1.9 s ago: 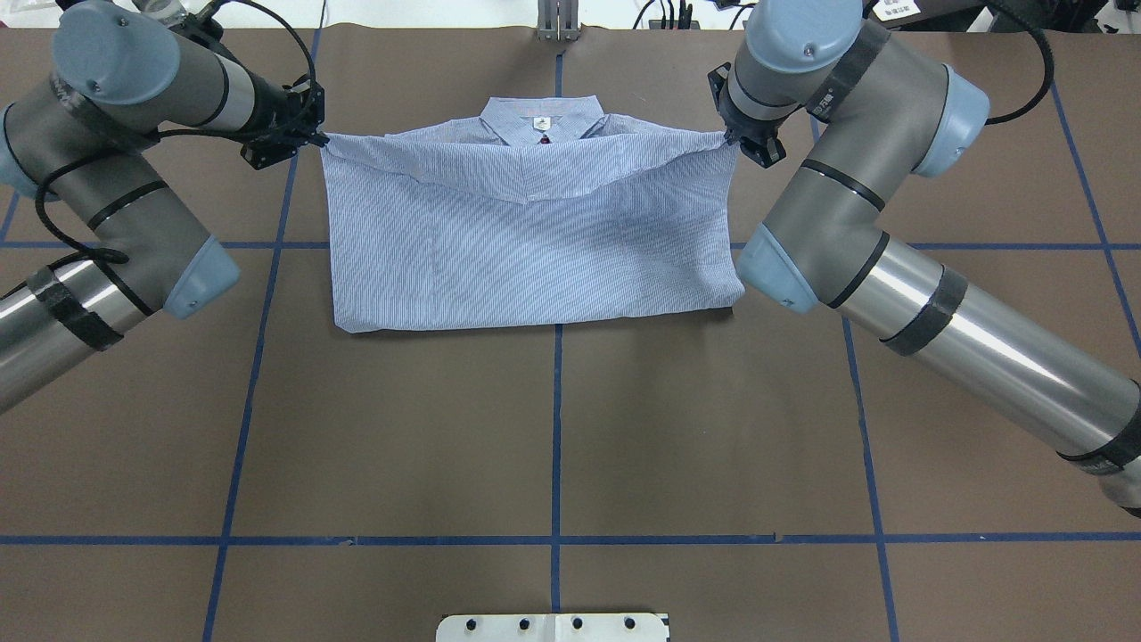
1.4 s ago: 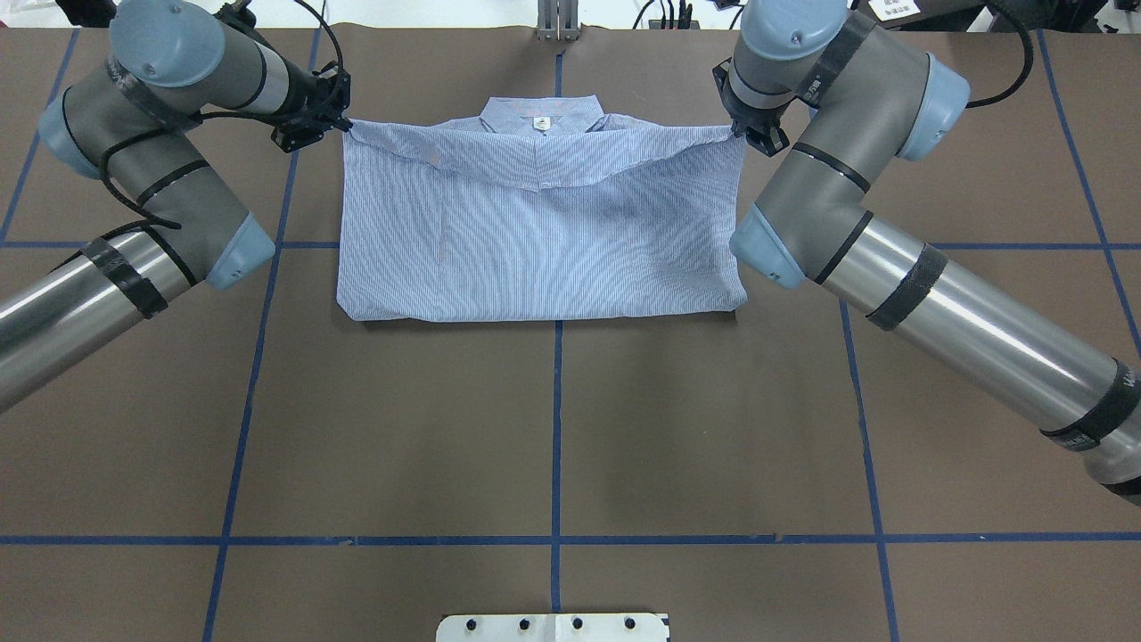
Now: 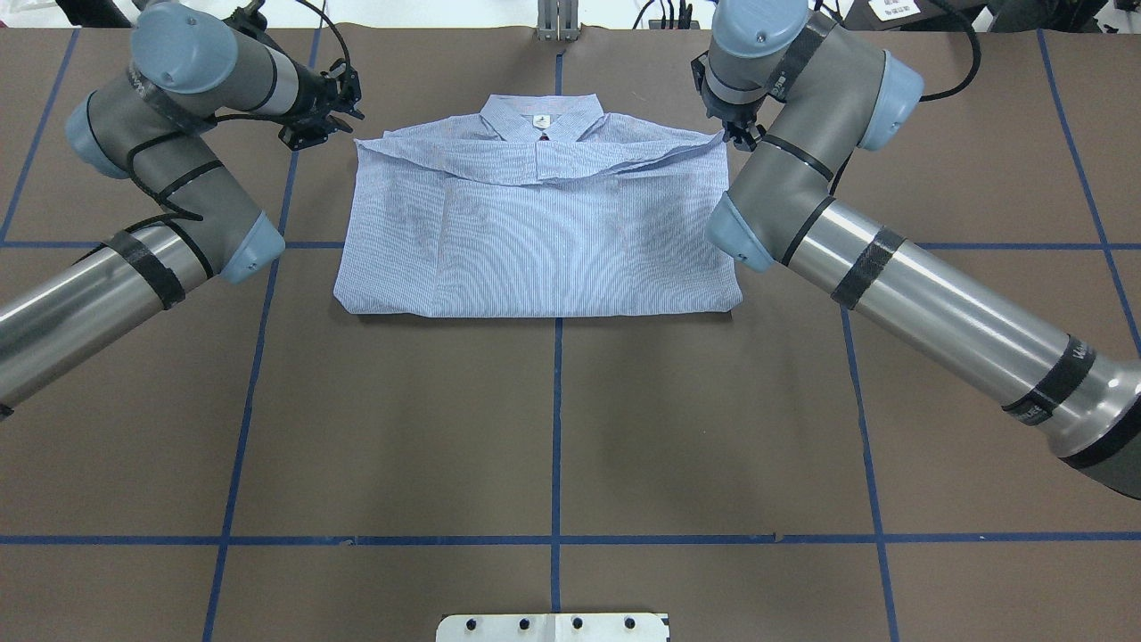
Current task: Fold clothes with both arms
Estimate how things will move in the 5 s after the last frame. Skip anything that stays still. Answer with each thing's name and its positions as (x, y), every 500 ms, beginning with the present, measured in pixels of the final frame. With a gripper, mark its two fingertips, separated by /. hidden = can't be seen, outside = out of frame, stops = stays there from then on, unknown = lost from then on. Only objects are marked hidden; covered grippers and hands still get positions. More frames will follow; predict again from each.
light blue striped shirt: (538, 216) (538, 216) (538, 216) (538, 216) (541, 220) (557, 250) (574, 281) (592, 320) (619, 419) (624, 432) (624, 433)
robot's left gripper: (351, 125)/(360, 114) (353, 118)/(363, 106) (343, 125)/(353, 113) (337, 129)/(347, 117) (337, 130)/(347, 118) (331, 133)/(341, 121) (334, 131)/(343, 120) (353, 136)/(365, 121) (386, 178)/(411, 154) (354, 278)/(399, 238) (378, 353)/(424, 313)
robot's right gripper: (714, 116)/(729, 138) (707, 169)/(733, 204) (717, 264)/(747, 301) (722, 287)/(752, 322) (720, 288)/(743, 317) (723, 294)/(726, 298) (718, 319)/(718, 320) (716, 494)/(716, 495) (714, 630)/(715, 631) (700, 640)/outside (702, 479)/(753, 550)

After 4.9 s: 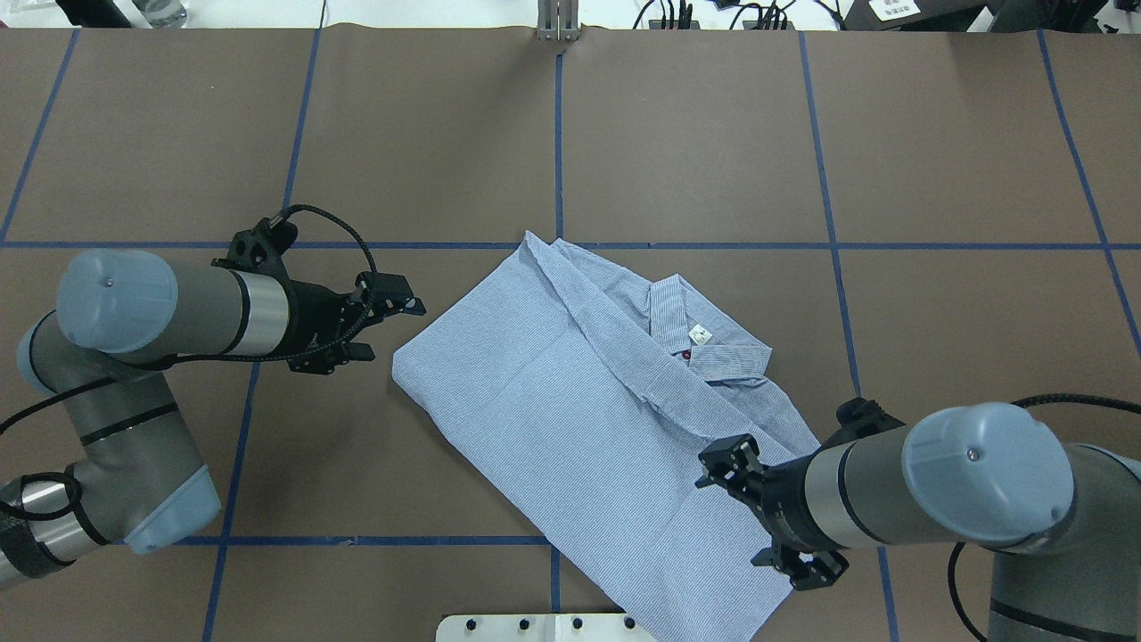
light blue striped shirt: (624, 433) (624, 433) (624, 433) (624, 433) (624, 433) (610, 423) (569, 390) (553, 344) stops
robot's left gripper: (374, 347)/(421, 306) (399, 371)/(442, 333) (394, 374)/(435, 339) (394, 378)/(431, 344) (405, 373)/(425, 354) (399, 351)/(400, 351) (398, 246)/(399, 245) (452, 138)/(454, 137) (404, 97)/(452, 78) (316, 131)/(370, 110) (245, 170)/(300, 153)
robot's right gripper: (701, 493)/(753, 564) (710, 434)/(757, 502) (712, 426)/(758, 493) (710, 418)/(756, 486) (707, 412)/(753, 480) (689, 403)/(735, 472) (686, 384)/(731, 454) (689, 374)/(734, 444) (683, 360)/(730, 428) (638, 399)/(704, 437) (627, 442)/(702, 439)

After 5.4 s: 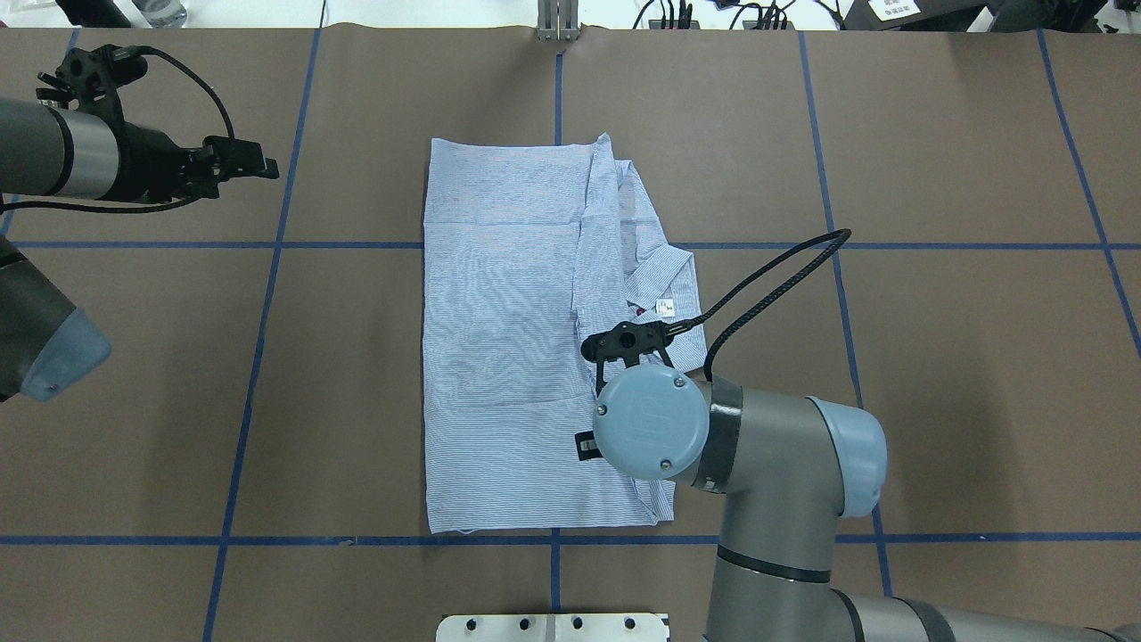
robot's right gripper: (610, 445)/(681, 430) (608, 453)/(674, 430) (618, 463)/(680, 435) (621, 460)/(682, 429) (657, 435)/(716, 402) (709, 432)/(770, 398) (680, 414)/(743, 381) (639, 398)/(700, 368) (652, 366)/(711, 336) (714, 348)/(772, 313) (705, 333)/(765, 300)

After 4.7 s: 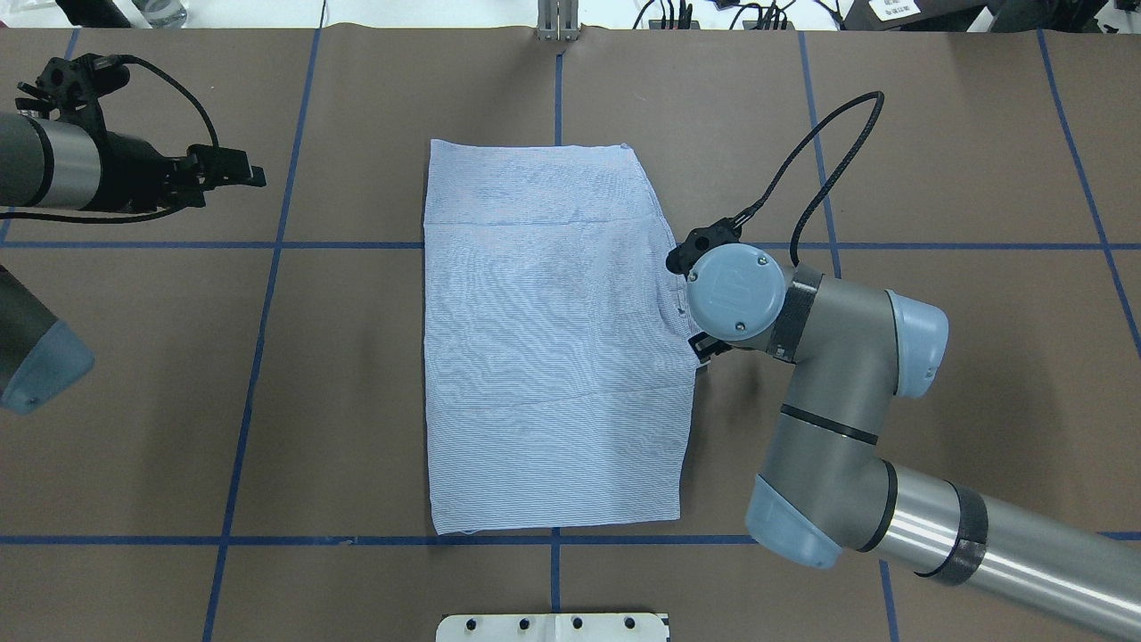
robot's left gripper: (207, 196)/(263, 178) (208, 195)/(264, 177) (211, 193)/(266, 175) (212, 190)/(267, 172) (211, 190)/(267, 172) (211, 189)/(266, 170) (210, 188)/(266, 169) (207, 190)/(263, 172) (207, 190)/(263, 171) (208, 190)/(263, 171) (266, 246)/(314, 209)
robot's right gripper: (722, 344)/(781, 310) (683, 326)/(745, 298) (629, 348)/(696, 357) (624, 388)/(680, 433) (637, 434)/(680, 492) (642, 458)/(680, 516) (642, 467)/(679, 520) (645, 465)/(682, 515) (646, 466)/(674, 504) (656, 482)/(656, 483) (654, 484)/(655, 486)

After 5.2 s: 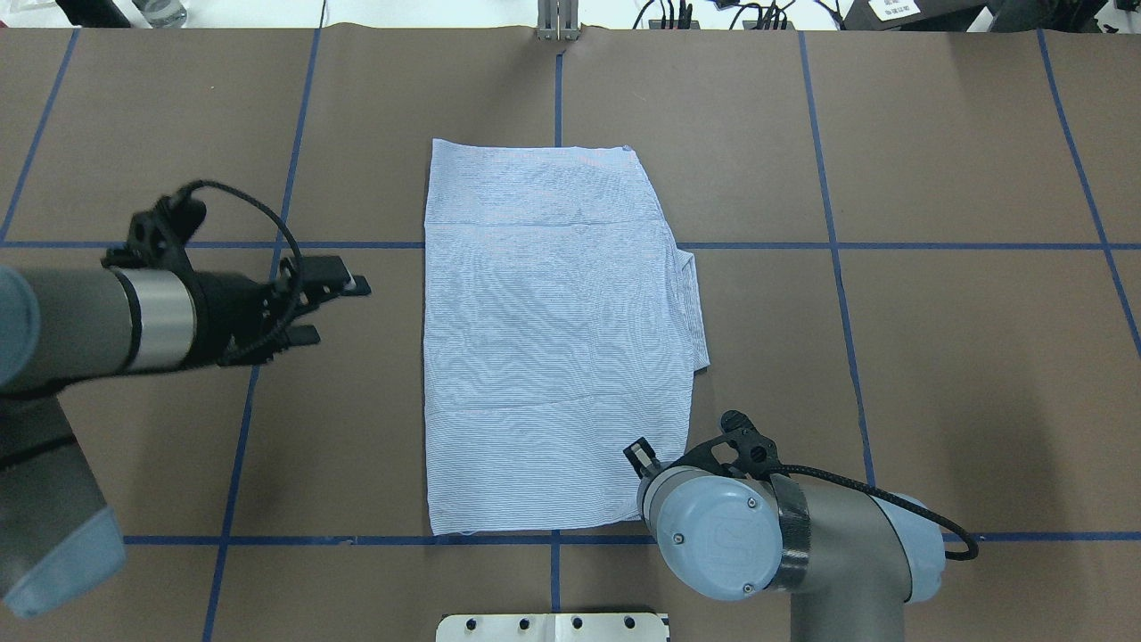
light blue striped shirt: (554, 339) (556, 344) (556, 344) (556, 344) (556, 344) (556, 348) (553, 310) (553, 298) (550, 283) (540, 257) (538, 239)
robot's left gripper: (318, 329)/(365, 287) (375, 487)/(421, 446) (411, 523)/(451, 485) (432, 535)/(456, 512) (445, 531)/(446, 531) (451, 521)/(451, 520) (427, 412)/(427, 411) (432, 342)/(433, 341) (440, 282)/(440, 281) (428, 197)/(428, 196) (430, 146)/(430, 146)
robot's right gripper: (655, 484)/(656, 486) (654, 491)/(655, 492) (655, 492)/(655, 493) (655, 492)/(656, 494) (655, 494)/(656, 495) (655, 484)/(656, 485) (680, 418)/(681, 420) (672, 335)/(673, 336) (652, 270)/(653, 271) (628, 197)/(629, 198) (621, 165)/(622, 166)

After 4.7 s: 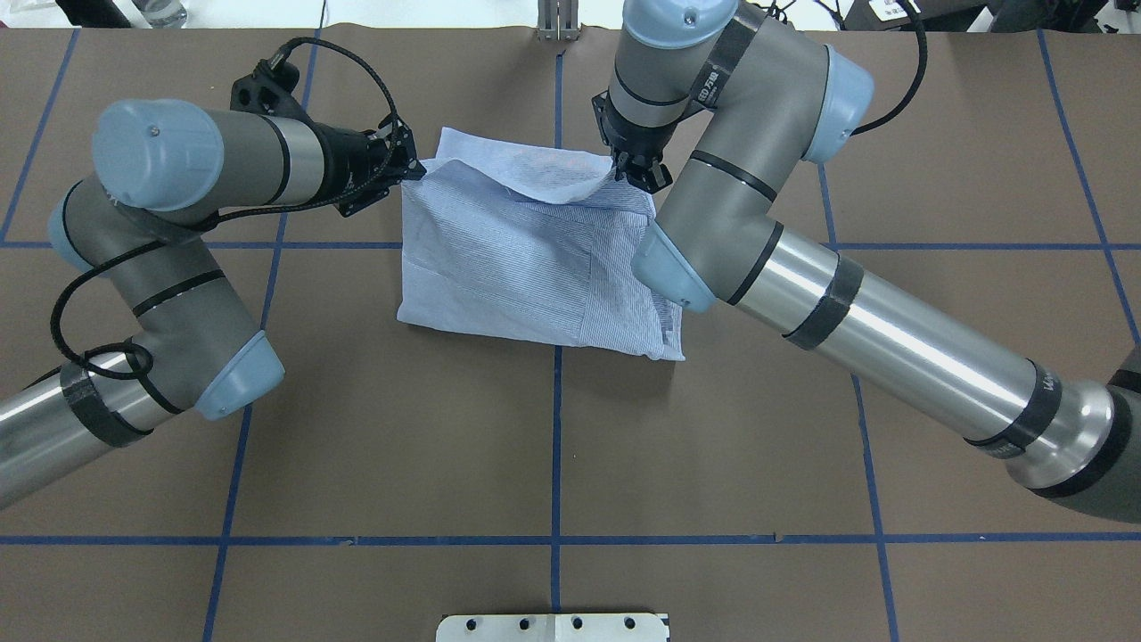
light blue striped shirt: (537, 248) (539, 235) (544, 226) stops
robot's left gripper: (421, 170)/(421, 169) (442, 139)/(443, 138) (456, 120)/(464, 111) (428, 103)/(461, 63) (401, 93)/(443, 50) (336, 122)/(383, 90) (298, 134)/(347, 112) stops
robot's right gripper: (620, 175)/(621, 177) (623, 166)/(624, 167) (631, 157)/(632, 159) (637, 125)/(655, 148) (619, 108)/(658, 157) (611, 139)/(652, 186) (614, 160)/(660, 201) (630, 183)/(661, 208) (626, 203)/(650, 222) (625, 211)/(649, 230) (633, 223)/(658, 241)

